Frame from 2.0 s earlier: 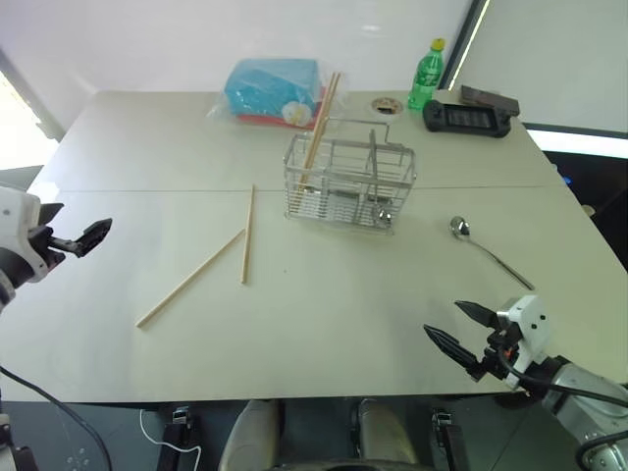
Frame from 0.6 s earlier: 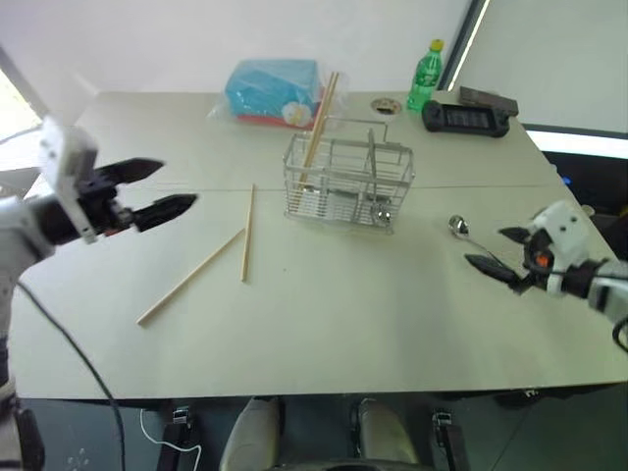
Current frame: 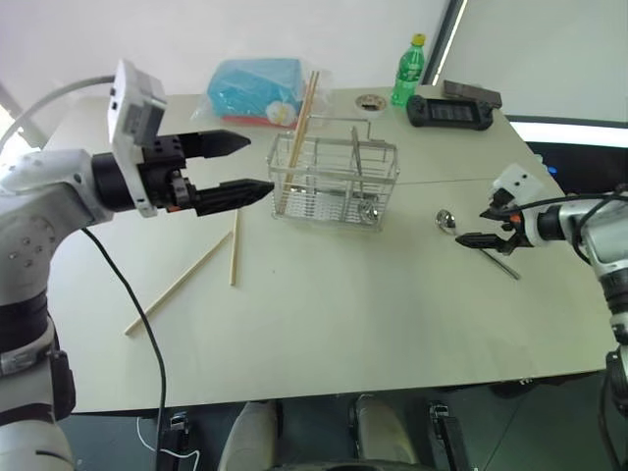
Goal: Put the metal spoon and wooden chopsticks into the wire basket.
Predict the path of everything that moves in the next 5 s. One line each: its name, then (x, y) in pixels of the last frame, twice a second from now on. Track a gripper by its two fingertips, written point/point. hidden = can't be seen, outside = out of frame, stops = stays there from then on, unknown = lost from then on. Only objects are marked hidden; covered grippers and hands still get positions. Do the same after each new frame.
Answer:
metal spoon: (474, 243) (470, 241) (451, 238) (434, 224) (405, 74) (376, 87) (362, 158) (355, 172) (366, 172) (364, 172) (373, 175)
left gripper: (252, 141)/(275, 185) (258, 157)/(280, 204) (261, 163)/(281, 211) (262, 163)/(281, 211) (248, 131)/(271, 177) (242, 124)/(268, 169) (241, 123)/(266, 168) (155, 156)/(185, 189) (179, 210)/(203, 235) (209, 213)/(230, 237) (223, 219)/(239, 241)
right gripper: (479, 215)/(454, 239) (461, 226)/(440, 246) (441, 224)/(430, 235) (425, 213)/(422, 216) (408, 60)/(405, 65) (377, 74)/(373, 78) (389, 110)/(365, 120) (415, 158)/(401, 197) (389, 223)/(374, 260) (391, 250)/(375, 288) (392, 250)/(377, 288)

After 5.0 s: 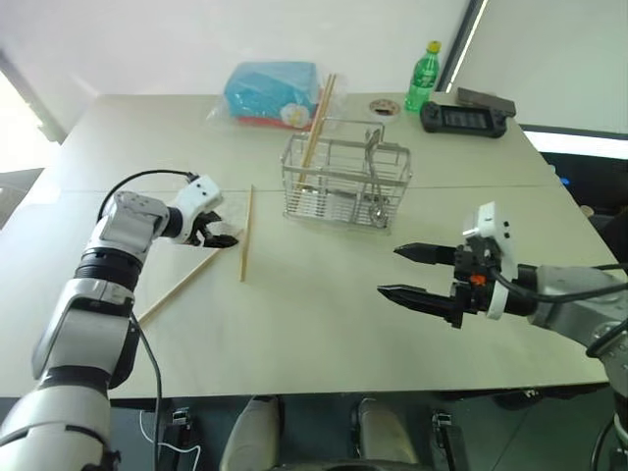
wooden chopstick: (188, 278) (184, 264) (165, 110) (258, 56) (292, 81) (301, 115) (294, 123) (301, 124) stops
left gripper: (223, 219)/(239, 241) (234, 232)/(237, 235) (160, 35)/(165, 39) outside (302, 0)/(310, 0) (301, 16)/(318, 20) (256, 9)/(295, 10) (218, 140)/(235, 141) (242, 203)/(260, 207) (242, 201)/(261, 204) (247, 198)/(254, 200)
right gripper: (392, 250)/(377, 288) (394, 256)/(379, 295) (394, 256)/(379, 295) (393, 255)/(376, 293) (402, 240)/(378, 276) (422, 208)/(391, 237) (424, 200)/(394, 226) (416, 202)/(388, 231) (407, 209)/(380, 239) (403, 234)/(380, 268) (404, 231)/(381, 266)

